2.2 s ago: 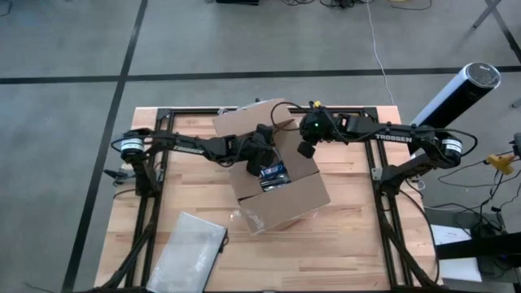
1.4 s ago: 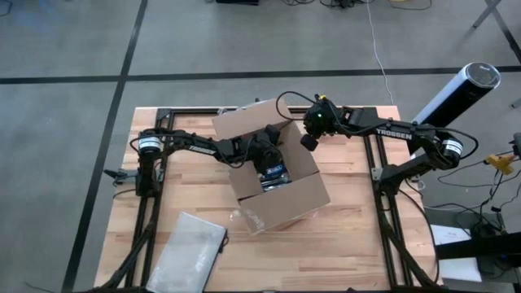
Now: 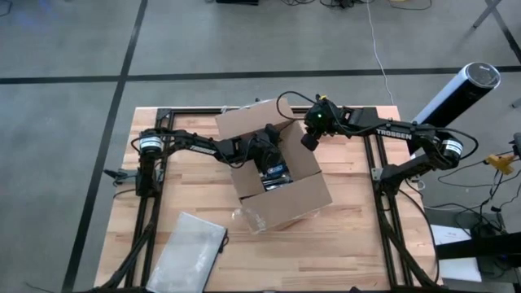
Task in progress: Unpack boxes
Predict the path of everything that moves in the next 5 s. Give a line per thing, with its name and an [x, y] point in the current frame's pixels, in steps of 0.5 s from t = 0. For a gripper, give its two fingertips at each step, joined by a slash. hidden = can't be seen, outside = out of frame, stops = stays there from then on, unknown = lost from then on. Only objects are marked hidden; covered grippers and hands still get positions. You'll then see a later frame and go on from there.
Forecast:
cardboard box: [274, 169] [272, 170] [271, 170] [272, 170] [271, 166] [264, 168] [258, 168] [253, 167] [249, 166] [254, 167] [256, 167]
toothpaste tube: [278, 168] [278, 170] [278, 171] [278, 170] [276, 168] [269, 171] [265, 170] [261, 169] [259, 169] [261, 171] [264, 170]
bundle of metal cutlery: [277, 182] [276, 183] [275, 184] [275, 183] [272, 180] [268, 184] [262, 182] [257, 181] [253, 180] [257, 181] [259, 181]
small red and pink item: hidden hidden hidden hidden hidden [291, 178] [285, 179] [280, 181] [277, 182] [280, 182] [281, 180]
robot's left gripper: [282, 139]/[279, 147] [283, 140]/[280, 148] [281, 143]/[277, 151] [284, 138]/[281, 146] [284, 133]/[282, 140] [291, 129]/[290, 135] [292, 129]/[291, 136] [292, 128]/[292, 134] [289, 133]/[289, 138] stops
robot's right gripper: [307, 127]/[310, 123] [306, 141]/[307, 139] [304, 143]/[306, 141] [305, 143]/[306, 142] [305, 144]/[306, 142] [299, 147]/[300, 145] [297, 151]/[297, 149] [288, 154]/[289, 152] [291, 153]/[292, 150] [289, 154]/[290, 149] [287, 169]/[289, 161]

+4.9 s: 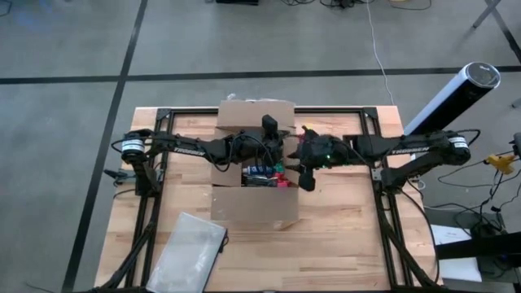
small red and pink item: [281, 181] [283, 179] [285, 177] [286, 175] [288, 174] [288, 172] [286, 172] [285, 171] [283, 167] stops
robot's left gripper: [290, 132]/[289, 136] [289, 131]/[289, 134] [288, 128]/[288, 131] [288, 127]/[287, 131] [287, 127]/[287, 130] [279, 127]/[279, 130] [264, 133]/[263, 139] [258, 150]/[257, 154] [258, 152]/[257, 157] [255, 159]/[253, 164] [251, 168]/[249, 172]
robot's right gripper: [286, 168]/[287, 161] [287, 174]/[290, 166] [284, 179]/[287, 170] [285, 175]/[289, 166] [291, 164]/[293, 161] [293, 160]/[293, 160] [293, 158]/[293, 158] [291, 159]/[291, 159] [300, 147]/[300, 147] [306, 147]/[306, 147] [311, 148]/[311, 148]

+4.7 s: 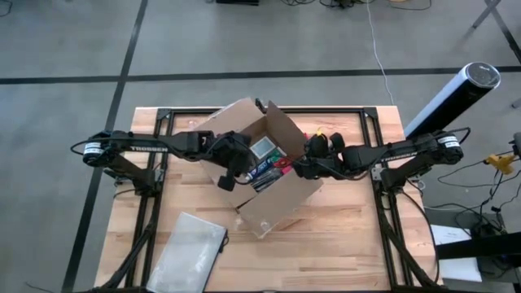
robot's left gripper: [252, 166]/[251, 170] [251, 168]/[249, 172] [252, 168]/[250, 172] [244, 177]/[243, 180] [242, 164]/[240, 170] [238, 157]/[234, 169] [220, 160]/[217, 173] [212, 179]/[210, 190] [211, 187]/[209, 197] stops
robot's right gripper: [306, 147]/[306, 147] [314, 149]/[314, 149] [308, 152]/[308, 152] [307, 150]/[311, 146] [306, 146]/[313, 140] [282, 164]/[284, 156] [261, 169]/[261, 162] [243, 181]/[242, 173] [243, 182]/[243, 174] [240, 185]/[240, 178] [237, 192]/[237, 186]

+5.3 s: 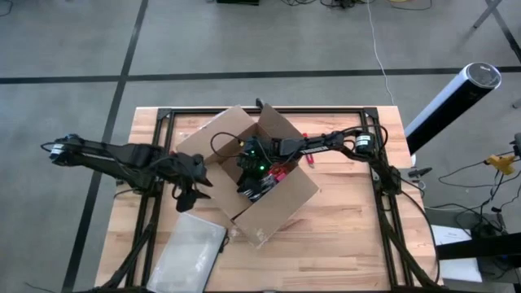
cardboard box: [251, 173] [251, 173] [250, 177] [250, 177] [250, 177] [250, 177] [251, 177] [254, 175] [257, 177] [260, 180] [272, 187]
toothpaste tube: [257, 174] [257, 174] [257, 178] [257, 178] [257, 178] [257, 178] [258, 178] [262, 176] [265, 178] [267, 180] [280, 192]
bundle of metal cutlery: [261, 188] [261, 188] [261, 192] [261, 192] [261, 192] [261, 192] [262, 192] [266, 189] [268, 191] [269, 194] [271, 206]
small red and pink item: [278, 173] [278, 173] [278, 177] [278, 177] [278, 177] [278, 177] [278, 176] [282, 173] [286, 175] [289, 179] [299, 201]
small grey square case: hidden hidden hidden hidden hidden hidden hidden hidden hidden [271, 160] [288, 172]
robot's left gripper: [211, 187]/[210, 197] [211, 187]/[209, 196] [213, 186]/[211, 195] [213, 186]/[212, 195] [207, 191]/[205, 200] [203, 207]/[201, 216] [213, 201]/[211, 210] [219, 201]/[217, 210] [220, 201]/[218, 210] [221, 201]/[219, 210] [224, 193]/[223, 201]

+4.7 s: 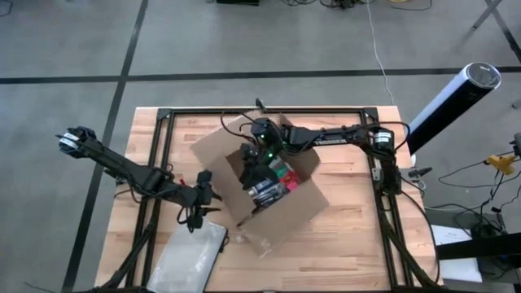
cardboard box: [261, 181] [276, 189] [277, 190] [284, 189] [288, 188] [289, 188] [289, 188] [289, 188] [291, 188] [294, 188] [296, 188]
toothpaste tube: [268, 181] [284, 196] [285, 196] [292, 196] [297, 194] [298, 194] [298, 194] [298, 194] [300, 193] [303, 193] [304, 192]
bundle of metal cutlery: [269, 195] [272, 209] [273, 210] [279, 210] [285, 209] [286, 208] [286, 208] [286, 208] [288, 208] [292, 207] [293, 207]
small red and pink item: [291, 180] [301, 208] [303, 208] [310, 207] [315, 205] [316, 205] [316, 205] [316, 205] [318, 204] [322, 202] [324, 202]
small grey square case: [271, 160] [293, 176] [295, 176] [301, 176] [305, 174] [306, 174] [306, 174] [306, 174] [307, 174] stops
green-labelled bottle: hidden [242, 184] [243, 185] [249, 185] [254, 185] [255, 185] [255, 185] [255, 185] [256, 185] [259, 186] [261, 186]
jar with round grey lid: hidden [242, 212] [243, 213] [250, 213] [256, 213] [257, 212] [257, 212] [257, 212] [260, 213] [265, 214] [267, 214]
robot's left gripper: [223, 198]/[222, 207] [223, 191]/[223, 200] [231, 193]/[230, 202] [238, 193]/[237, 202] [242, 192]/[241, 201] [228, 180]/[228, 189] [214, 167]/[215, 176] [217, 167]/[218, 176] [226, 182]/[227, 190] [236, 188]/[236, 196] [227, 179]/[227, 188]
robot's right gripper: [244, 194]/[239, 190] [243, 197]/[238, 192] [235, 190]/[232, 184] [234, 189]/[231, 183] [235, 187]/[233, 180] [236, 190]/[234, 184] [236, 190]/[235, 185] [237, 190]/[236, 185] [236, 189]/[235, 184] [236, 186]/[234, 179] [252, 183]/[249, 177]

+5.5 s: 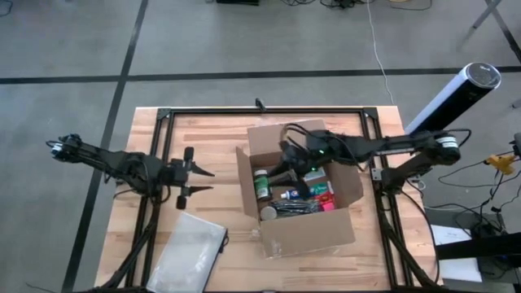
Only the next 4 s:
robot's left gripper: [214, 177]/[213, 187] [212, 179]/[211, 189] [213, 179]/[211, 190] [212, 178]/[210, 188] [205, 193]/[203, 201] [193, 204]/[193, 210] [187, 202]/[188, 209] [194, 200]/[196, 207] [198, 223]/[197, 231]
robot's right gripper: [270, 185]/[268, 178] [281, 177]/[281, 171] [282, 180]/[281, 173] [310, 171]/[309, 163] [317, 170]/[315, 163] [315, 166]/[314, 158] stops

